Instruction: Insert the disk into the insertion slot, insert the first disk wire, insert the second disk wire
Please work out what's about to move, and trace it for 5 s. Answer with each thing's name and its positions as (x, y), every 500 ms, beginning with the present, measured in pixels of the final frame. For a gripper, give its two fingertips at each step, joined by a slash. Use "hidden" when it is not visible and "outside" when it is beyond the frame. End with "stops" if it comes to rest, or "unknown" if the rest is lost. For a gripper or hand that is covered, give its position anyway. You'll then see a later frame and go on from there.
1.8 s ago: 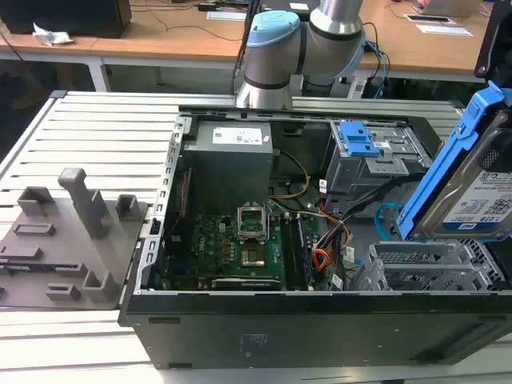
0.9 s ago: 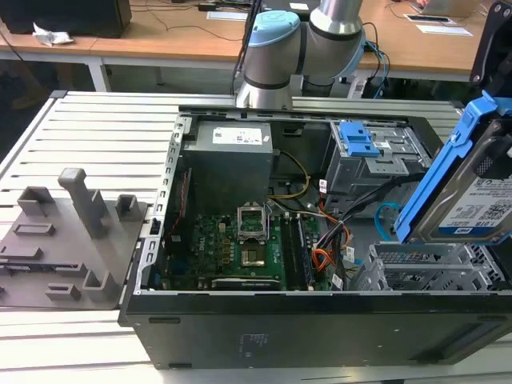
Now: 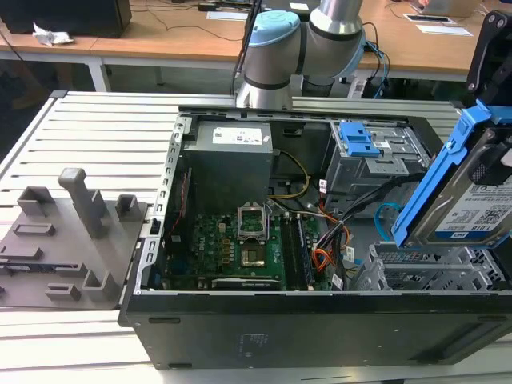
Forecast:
hard disk in blue caddy: (483, 180) (481, 182) (480, 185) (478, 188) (477, 190) (475, 192) (473, 194) (470, 199) stops
gripper: (466, 153)/(484, 174) (465, 156)/(481, 177) (463, 158)/(479, 180) (461, 161)/(477, 182) (459, 163)/(475, 185) (457, 166)/(473, 188) (456, 168)/(471, 190) (452, 173)/(467, 194) (448, 179)/(463, 200) (450, 178)/(464, 199) (449, 173)/(463, 194)

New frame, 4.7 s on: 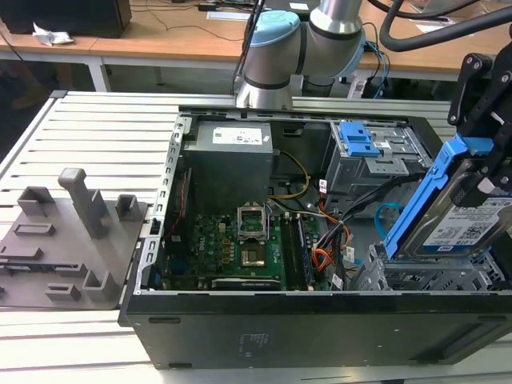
hard disk in blue caddy: (470, 200) (468, 197) (467, 194) (466, 191) (464, 190) (462, 193) (460, 197) (456, 202) (454, 206) (452, 210) (450, 213)
gripper: (450, 177)/(465, 198) (448, 171)/(462, 190) (446, 166)/(460, 185) (446, 166)/(459, 185) (446, 167)/(459, 186) (444, 170)/(457, 189) (441, 174)/(454, 193) (439, 180)/(452, 199) (438, 183)/(450, 203) (435, 189)/(447, 208) (433, 191)/(445, 210)

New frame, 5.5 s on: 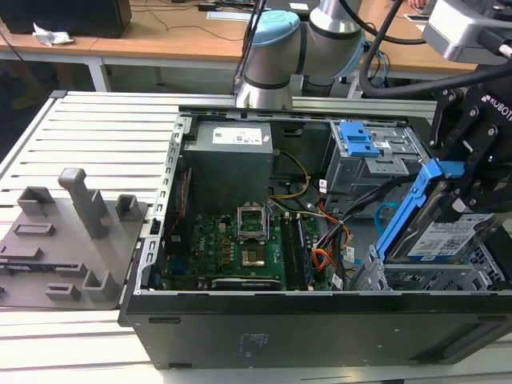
hard disk in blue caddy: (448, 215) (446, 218) (444, 220) (441, 223) (420, 256) (406, 278) stops
gripper: (431, 194)/(443, 213) (429, 197)/(440, 217) (426, 201)/(438, 220) (425, 203)/(436, 223) (424, 201)/(437, 225) (424, 201)/(437, 225) (429, 213)/(430, 214) (429, 213)/(430, 214) (429, 214)/(429, 214) (426, 219)/(426, 219) (423, 223)/(423, 223)

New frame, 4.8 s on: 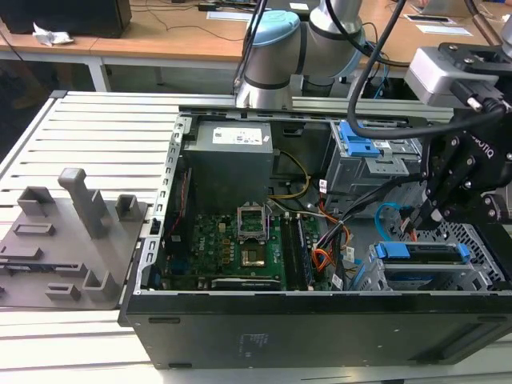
gripper: (424, 221)/(424, 222) (420, 227)/(420, 228) (419, 232)/(419, 232) (427, 234)/(428, 235) (427, 236)/(427, 236) (427, 236)/(427, 236) (429, 236)/(429, 236) (439, 235)/(439, 236) (435, 229)/(442, 242) (440, 228)/(448, 242) (442, 213)/(450, 226)

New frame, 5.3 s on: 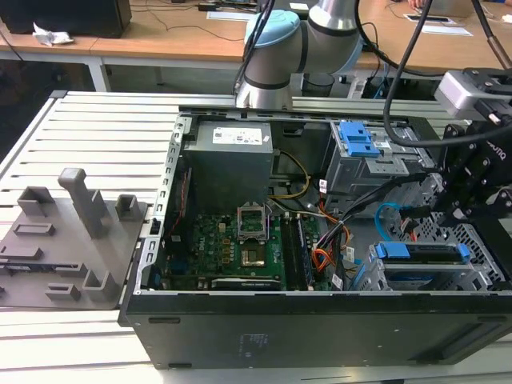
multicolored power wire with black connector: (412, 222) (412, 222) (411, 222) (410, 223) (410, 223) (410, 224) (414, 228) (424, 237) (426, 238) stops
gripper: (439, 207)/(447, 220) (433, 200)/(440, 212) (419, 200)/(426, 212) (415, 203)/(421, 215) (415, 203)/(421, 215) (417, 207)/(419, 211) (423, 218)/(426, 223) (434, 233)/(436, 238) (438, 235)/(441, 240) stops

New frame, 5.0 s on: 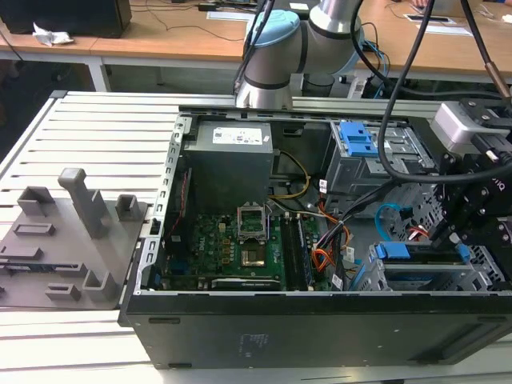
gripper: (440, 237)/(443, 242) (441, 236)/(443, 241) (442, 234)/(445, 239) (441, 235)/(444, 240) (440, 236)/(443, 240) (439, 237)/(442, 242) (439, 238)/(441, 242) (441, 231)/(447, 241) (448, 221)/(455, 231) (452, 226)/(452, 226) (449, 227)/(449, 228)

